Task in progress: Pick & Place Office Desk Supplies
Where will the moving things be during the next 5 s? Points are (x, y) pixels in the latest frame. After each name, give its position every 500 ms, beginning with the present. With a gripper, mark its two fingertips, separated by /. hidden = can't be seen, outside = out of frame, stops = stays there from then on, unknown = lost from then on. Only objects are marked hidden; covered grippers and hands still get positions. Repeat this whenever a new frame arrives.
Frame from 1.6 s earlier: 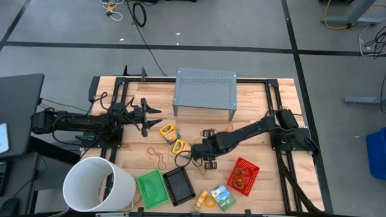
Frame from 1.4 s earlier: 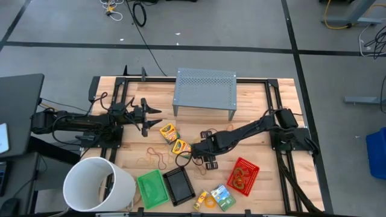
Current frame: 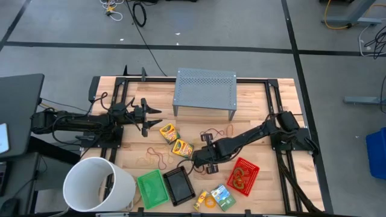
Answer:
blue ring: hidden hidden (207, 154) (207, 154) hidden hidden hidden (244, 177) stops
robot's right gripper: (204, 153)/(204, 153) (211, 163)/(211, 161) (208, 164)/(207, 157) (208, 160)/(207, 156) (209, 157)/(209, 156) (221, 158)/(221, 158) (234, 173)/(234, 173) (243, 174)/(243, 173) (237, 176)/(239, 169) (210, 193)/(211, 186) (209, 206)/(210, 196)

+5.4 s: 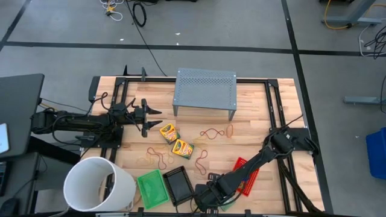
robot's left gripper: (163, 113)/(163, 121) (163, 113)/(163, 121) (163, 113)/(163, 121) (163, 113)/(163, 121) (163, 114)/(163, 122) (163, 114)/(163, 122) (163, 115)/(163, 123) (163, 115)/(163, 123) (163, 116)/(163, 124) (159, 129)/(154, 137) (162, 120)/(159, 128)
robot's right gripper: (208, 204)/(209, 194) (211, 203)/(211, 194) (211, 188)/(211, 187) (210, 178)/(210, 178) (224, 168)/(224, 168) (233, 185)/(233, 185) (252, 183)/(252, 183) (246, 179)/(248, 173) (225, 165)/(228, 158) (183, 170)/(183, 160) (201, 152)/(201, 143)

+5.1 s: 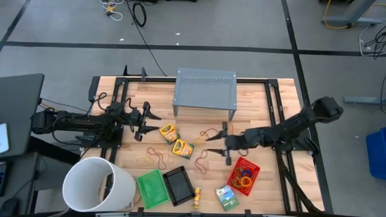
red rubber band: (212, 133) (212, 133) (212, 133) (212, 133) (212, 133) (212, 133) hidden hidden hidden (192, 163) (183, 175)
robot's left gripper: (162, 119)/(160, 127) (166, 115)/(166, 122) (170, 118)/(170, 125) (170, 123)/(170, 130) (171, 123)/(170, 130) (171, 123)/(170, 129) (172, 122)/(171, 129) (172, 121)/(171, 128) (173, 120)/(172, 126) stops
robot's right gripper: (207, 149)/(206, 140) (224, 132)/(225, 124) (223, 127)/(224, 119) (222, 128)/(223, 120) (212, 132)/(213, 125) (212, 144)/(213, 137) (212, 144)/(212, 137) (212, 142)/(212, 141) (203, 149)/(203, 149) (192, 160)/(192, 160) (183, 180)/(183, 180)

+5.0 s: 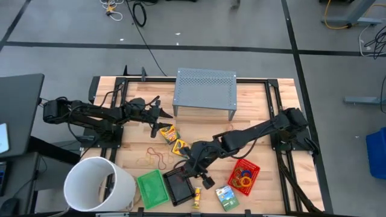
red rubber band: (201, 162) (201, 162) (201, 162) (201, 162) (201, 162) (200, 162) (194, 168) (188, 171) (186, 171) (184, 172) (183, 172)
robot's right gripper: (183, 180)/(183, 180) (181, 181)/(180, 180) (188, 171)/(186, 163) (202, 164)/(200, 157) (201, 161)/(199, 155) (200, 159)/(199, 159) (196, 162)/(196, 162) (183, 173)/(183, 173) (182, 179)/(182, 179) (184, 177)/(181, 172) (189, 165)/(187, 158)

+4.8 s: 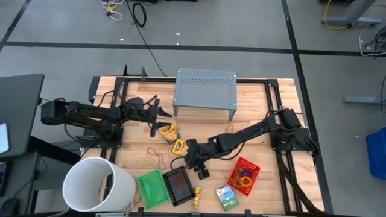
robot's left gripper: (173, 117)/(172, 124) (156, 114)/(156, 122) (157, 116)/(156, 124) (158, 116)/(157, 123) stops
robot's right gripper: (188, 167)/(185, 160) (194, 161)/(192, 154) (198, 148)/(198, 141) (195, 151)/(194, 145) (193, 169)/(191, 163) (191, 177)/(190, 170) (190, 174)/(190, 173) (189, 166)/(189, 166) (182, 161)/(182, 161) (178, 170)/(178, 170) (179, 178)/(179, 178)

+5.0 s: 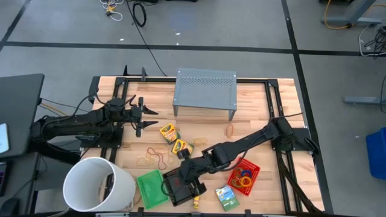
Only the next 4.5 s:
yellow rubber band: (200, 141) (200, 141) hidden hidden hidden hidden hidden hidden (183, 171) (183, 178)
robot's left gripper: (159, 114)/(159, 122) (159, 115)/(159, 123) (159, 115)/(159, 123) (160, 122)/(158, 130) (167, 126)/(165, 134) (170, 122)/(168, 130) stops
robot's right gripper: (179, 178)/(179, 178) (180, 181)/(180, 178) (187, 171)/(185, 162) (201, 154)/(200, 147) (203, 151)/(203, 143) (202, 148)/(202, 146) (201, 145)/(201, 145) (195, 150)/(195, 150) (184, 167)/(184, 167) (180, 178)/(180, 178)

